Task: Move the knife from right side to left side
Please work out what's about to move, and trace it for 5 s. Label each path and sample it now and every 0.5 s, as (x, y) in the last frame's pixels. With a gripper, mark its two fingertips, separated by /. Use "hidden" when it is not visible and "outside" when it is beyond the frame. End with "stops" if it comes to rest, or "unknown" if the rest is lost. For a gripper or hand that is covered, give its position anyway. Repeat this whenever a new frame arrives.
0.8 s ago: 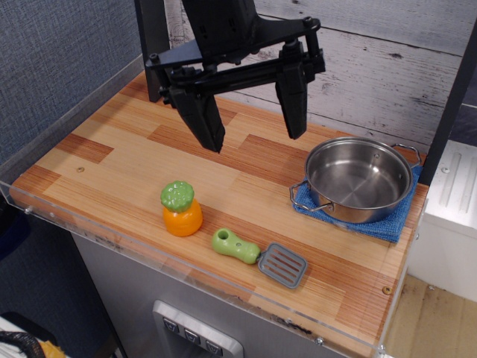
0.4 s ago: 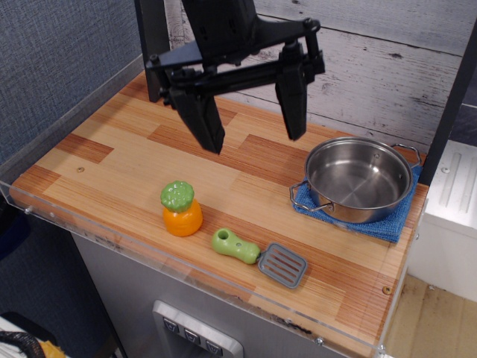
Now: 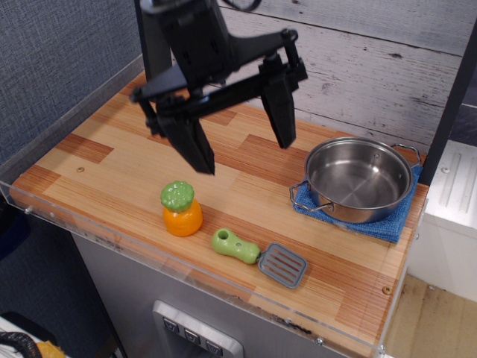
grey spatula with green handle: (261, 257) (261, 257) (261, 257) (261, 257) (261, 257) (261, 257) (261, 256) (263, 255) (268, 236) (249, 170) (212, 111)
black robot gripper: (208, 172)/(287, 146) (200, 210)/(271, 176) (192, 247)/(254, 205) (191, 261)/(243, 217) (193, 260)/(236, 217) (211, 265)/(250, 224) (225, 265)/(252, 235) (233, 263)/(253, 239) (238, 243)/(259, 219) (218, 179)/(238, 153) (183, 123)/(201, 97)

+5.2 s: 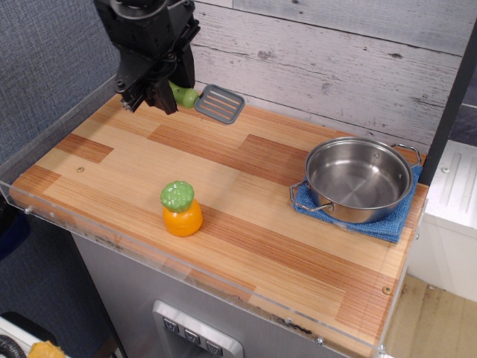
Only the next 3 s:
grey spatula with green handle: (198, 99) (194, 101) (204, 103) (214, 113) (221, 115) stops
black robot gripper: (171, 113)/(187, 87) (171, 113)/(184, 91) (183, 114)/(194, 94) (193, 123)/(204, 104) (197, 126)/(211, 102) (191, 135)/(210, 104) (187, 108)/(209, 73)

